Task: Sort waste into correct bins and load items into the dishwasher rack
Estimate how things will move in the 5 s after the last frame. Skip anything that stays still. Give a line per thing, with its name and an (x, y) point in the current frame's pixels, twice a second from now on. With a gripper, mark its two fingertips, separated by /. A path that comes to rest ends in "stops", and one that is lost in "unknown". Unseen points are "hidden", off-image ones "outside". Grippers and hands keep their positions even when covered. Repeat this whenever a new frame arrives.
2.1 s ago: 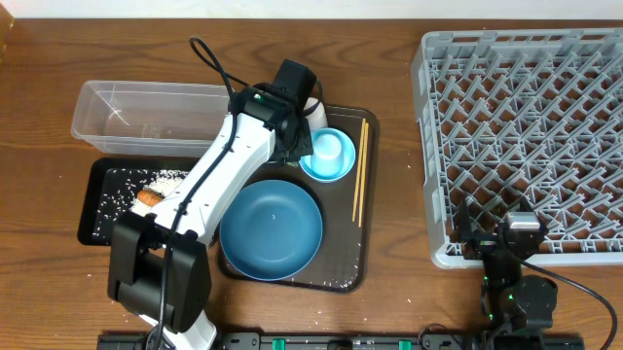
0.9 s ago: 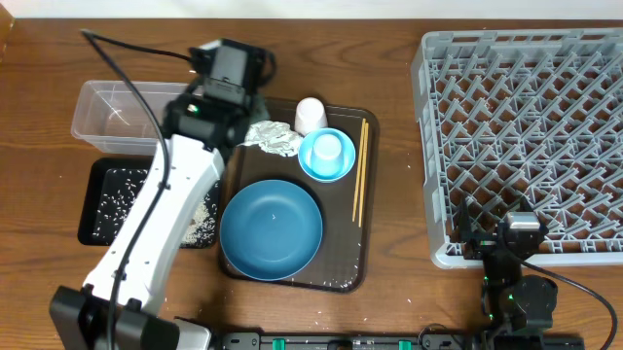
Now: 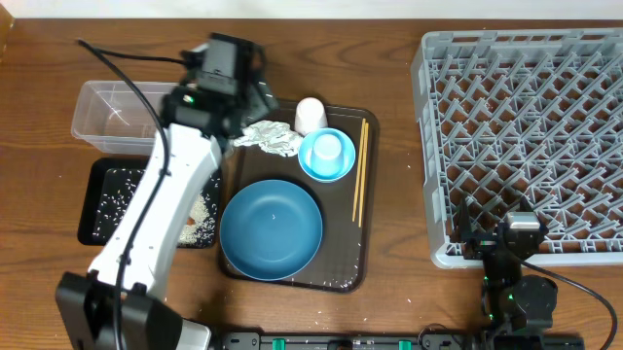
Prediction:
crumpled white napkin: (276, 139) (276, 139) hidden hidden (274, 124) hidden hidden (171, 135) stops
robot's left gripper: (219, 114)/(263, 93) (250, 146)/(288, 125) (262, 161)/(288, 144) (276, 160)/(276, 159) (267, 126)/(267, 126) (205, 98)/(206, 97) (189, 123)/(220, 89) (245, 149)/(275, 124) (254, 156)/(280, 135) (267, 150)/(268, 150) (265, 119)/(266, 119)

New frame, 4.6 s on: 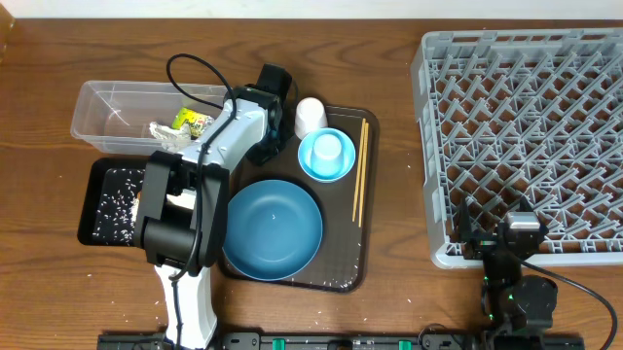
crumpled white napkin: hidden (264, 146) (264, 146) (264, 146) (264, 146) (265, 129) (267, 103) hidden hidden (162, 127) (162, 127)
robot's left gripper: (267, 151)/(268, 150) (261, 114)/(261, 113) (242, 140)/(271, 117) (257, 158)/(283, 137) (273, 150)/(274, 149) (276, 124)/(277, 123) (216, 90)/(217, 89) (140, 110)/(161, 78) (119, 138)/(146, 97) (85, 185)/(117, 142) (85, 185)/(117, 142)

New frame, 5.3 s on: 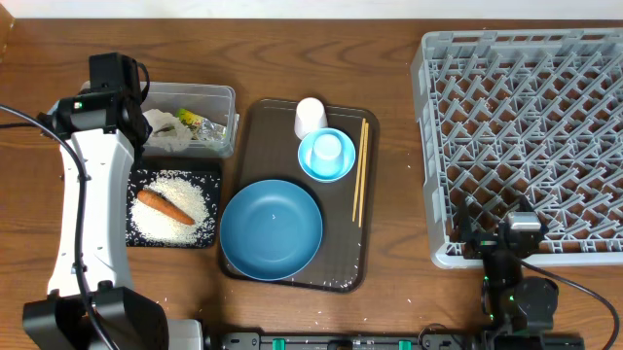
light blue cup: (327, 151) (327, 151) (327, 151) (327, 151) (327, 151) (327, 151) (327, 151) (327, 150) (338, 134) (422, 89) (604, 103)
robot's right gripper: (461, 197)/(516, 196) (415, 232)/(426, 213) (432, 219)/(444, 198) (378, 159)/(419, 149) (313, 143)/(359, 124) (306, 151)/(348, 136) (307, 155)/(346, 143) (312, 158)/(342, 149) (313, 140)/(339, 133) (432, 68)/(463, 73) outside

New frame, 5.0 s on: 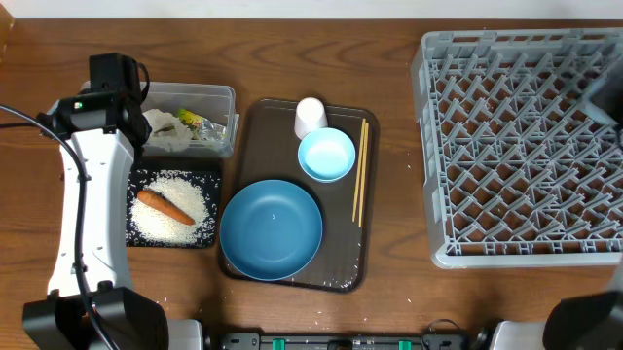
light blue cup: (604, 99) (617, 155) (620, 185) hidden (618, 187) stops
pale pink cup: (311, 117) (311, 117) (311, 117) (311, 117) (311, 117) (311, 117) (311, 117) (320, 104) (391, 88) (548, 114) (615, 137)
robot's right gripper: (617, 88)/outside outside outside (560, 42)/(605, 65) (324, 71)/(365, 65) (286, 107)/(327, 96) (285, 118)/(324, 108) (296, 111)/(319, 106) (423, 9)/(454, 13) outside outside

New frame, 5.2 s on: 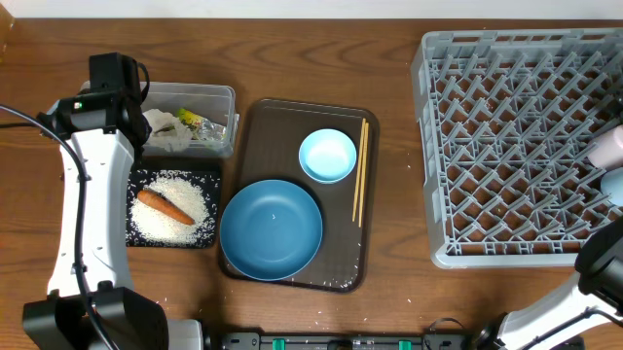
small light blue bowl: (327, 156) (327, 156) (327, 156) (327, 156) (327, 156) (324, 147) (377, 91) (455, 50) (475, 53) (464, 62) (471, 67)
robot's right gripper: outside outside/(612, 19) (332, 93)/(364, 89) (289, 149)/(316, 141) (291, 161)/(313, 157) (301, 153)/(301, 153) (319, 82)/(319, 82) (466, 27)/(466, 27) (481, 38)/(481, 38) (471, 49)/(471, 49) (479, 48)/(479, 49)

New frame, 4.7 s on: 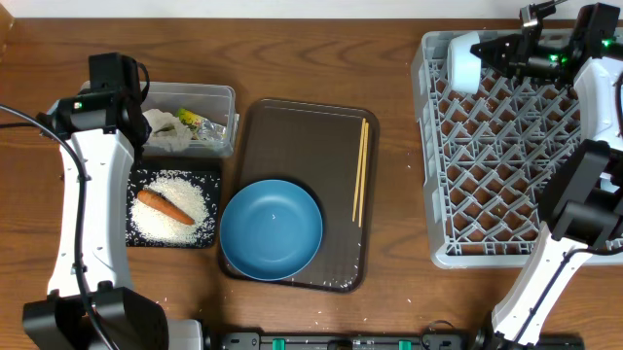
small light blue bowl: (463, 62) (476, 70) (483, 77) (485, 84) (486, 91) stops
robot's right gripper: (472, 49)/(472, 49) (490, 54)/(491, 54) (526, 59)/(539, 76) (529, 42)/(556, 62) (331, 144)/(364, 140) (247, 258)/(279, 221) (241, 281)/(265, 245) (245, 281)/(267, 252) (248, 276)/(256, 265) (240, 257)/(242, 255) (235, 262)/(249, 245)

